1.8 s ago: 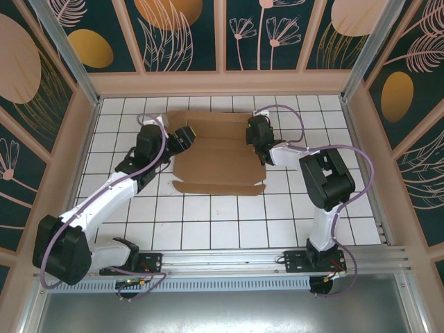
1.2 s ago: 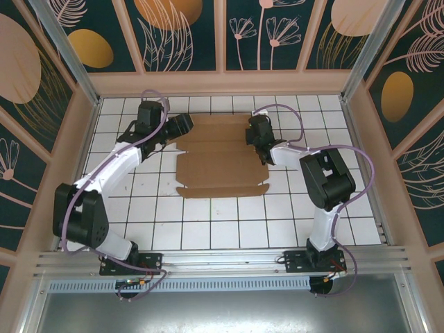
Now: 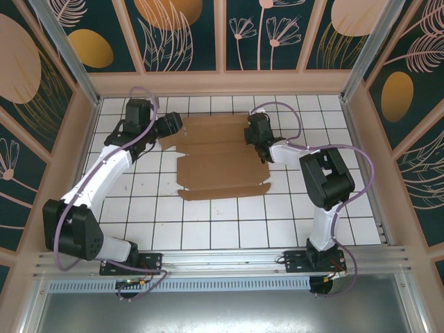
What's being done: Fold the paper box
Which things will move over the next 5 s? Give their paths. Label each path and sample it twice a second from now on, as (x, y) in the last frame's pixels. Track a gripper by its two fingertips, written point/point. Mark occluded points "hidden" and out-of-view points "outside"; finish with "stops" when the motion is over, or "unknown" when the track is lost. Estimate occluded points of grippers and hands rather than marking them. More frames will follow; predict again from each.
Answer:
robot's left gripper: (162, 125)/(178, 119) (174, 121)/(188, 117) (185, 126)/(195, 121) (171, 130)/(180, 126) (174, 155)/(180, 151) (173, 149)/(184, 143) (171, 148)/(183, 143) (182, 141)/(189, 138) (193, 145)/(200, 141) (182, 151)/(190, 147) (135, 141)/(142, 136)

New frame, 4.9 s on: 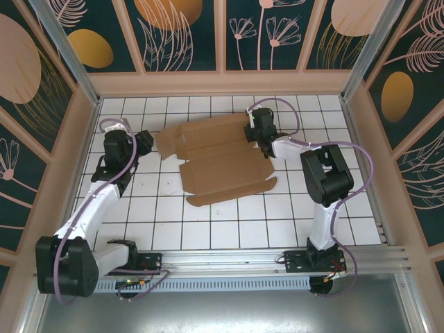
brown cardboard box: (219, 158) (220, 158) (223, 158) (224, 158) (221, 157) (219, 156) (215, 156) (210, 158) (215, 161) (222, 164) (222, 164)
robot's left gripper: (140, 138)/(148, 134) (146, 150)/(155, 146) (160, 142)/(171, 141) (174, 141)/(184, 143) (174, 137)/(188, 140) (178, 133)/(192, 136) (175, 131)/(179, 131) (173, 130)/(175, 130) (176, 132)/(188, 131) (175, 138)/(191, 136) (173, 141)/(188, 139)
robot's right gripper: (253, 126)/(254, 125) (252, 126)/(254, 126) (252, 126)/(253, 126) (253, 126)/(254, 125) (252, 126)/(254, 125) (252, 126)/(254, 126) (249, 128)/(250, 128) (247, 133)/(248, 133) (258, 136)/(260, 136) (257, 136)/(265, 136) (254, 134)/(273, 133)

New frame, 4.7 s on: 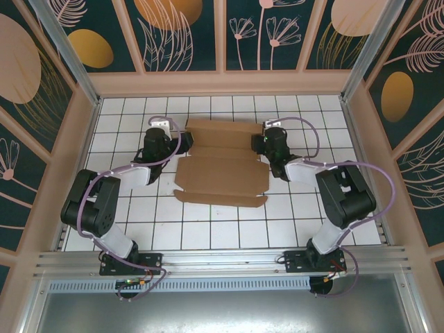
brown cardboard box: (223, 164) (221, 164) (221, 164) (222, 164) (221, 164) (221, 164) (218, 144) (234, 135) (212, 133) (212, 133) (212, 129)
robot's left gripper: (173, 136)/(189, 134) (168, 142)/(184, 141) (176, 100)/(191, 98) (181, 122)/(195, 117) (164, 108)/(180, 102) (160, 120)/(176, 113) (158, 118)/(173, 112) (157, 120)/(172, 113) (157, 122)/(172, 115) (148, 125)/(165, 116) (142, 128)/(158, 118)
robot's right gripper: (257, 136)/(271, 136) (256, 130)/(275, 129) (258, 116)/(275, 118) (258, 125)/(275, 127) (231, 125)/(248, 111) (222, 132)/(229, 121) (239, 110)/(242, 107) (255, 137)/(258, 137) (226, 153)/(238, 159) (249, 113)/(266, 112) (240, 125)/(252, 122)

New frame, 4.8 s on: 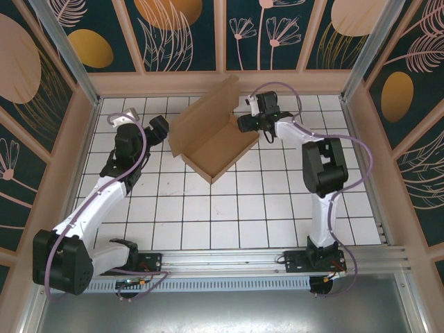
brown cardboard box: (212, 133) (211, 121) (220, 131) (224, 134) (224, 135) (225, 134) (225, 133) (223, 131) (219, 131) (218, 133) (219, 141)
robot's left gripper: (144, 128)/(160, 118) (141, 126)/(157, 117) (145, 122)/(162, 114) (143, 121)/(164, 117) (152, 129)/(172, 134) (161, 119)/(178, 126) (173, 114)/(184, 121) (181, 119)/(182, 119) (179, 120)/(181, 121) (181, 123)/(185, 124) (182, 132)/(184, 132)
robot's right gripper: (242, 123)/(257, 119) (245, 131)/(249, 130) (256, 152)/(260, 152) (257, 146)/(274, 147) (254, 124)/(271, 115) (269, 116)/(282, 106) (263, 114)/(272, 103) (263, 112)/(265, 109) (257, 116)/(257, 116) (252, 119)/(252, 119) (254, 127)/(254, 127)

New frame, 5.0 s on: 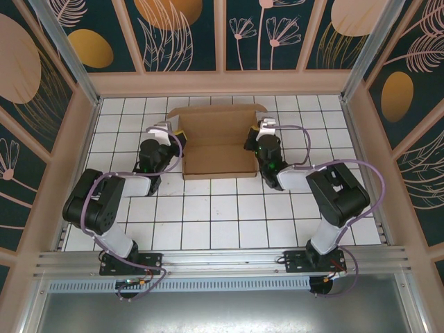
brown cardboard box: (219, 141) (218, 149) (218, 157) (216, 161) (214, 161) (213, 160) (216, 158) stops
robot's left gripper: (182, 132)/(184, 132) (182, 141)/(183, 141) (181, 147)/(182, 147) (181, 152)/(181, 152) (179, 153)/(179, 153) (177, 159)/(177, 159) (178, 158)/(178, 158) (181, 157)/(183, 156) (174, 156)/(183, 154) (144, 171)/(154, 164) (152, 131)/(170, 126)
robot's right gripper: (254, 127)/(254, 127) (254, 136)/(254, 136) (255, 144)/(255, 144) (255, 149)/(255, 149) (250, 149)/(250, 149) (241, 165)/(251, 165) (255, 176)/(266, 174) (289, 134)/(289, 134) (234, 130)/(234, 130) (236, 139)/(236, 139) (239, 150)/(245, 149)

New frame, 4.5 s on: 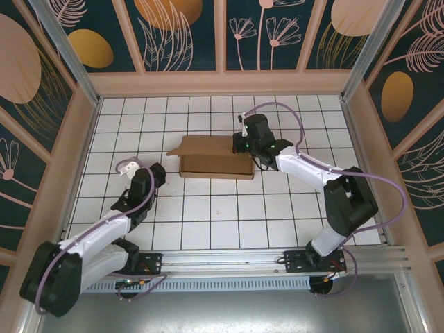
robot's left gripper: (148, 172)/(157, 165) (149, 132)/(166, 127) (170, 145)/(184, 141) (178, 152)/(187, 148) (184, 152)/(189, 149) (185, 155)/(189, 153) (176, 151)/(188, 146) (171, 149)/(184, 145) (179, 150)/(185, 148) (179, 149)/(186, 148) (185, 150)/(189, 149)
robot's right gripper: (236, 138)/(236, 138) (239, 151)/(243, 150) (255, 143)/(267, 145) (250, 152)/(260, 158) (250, 153)/(256, 156) (252, 156)/(257, 159) (254, 153)/(265, 157) (247, 156)/(257, 159) (247, 156)/(253, 158) (266, 141)/(269, 142) (260, 145)/(270, 151)

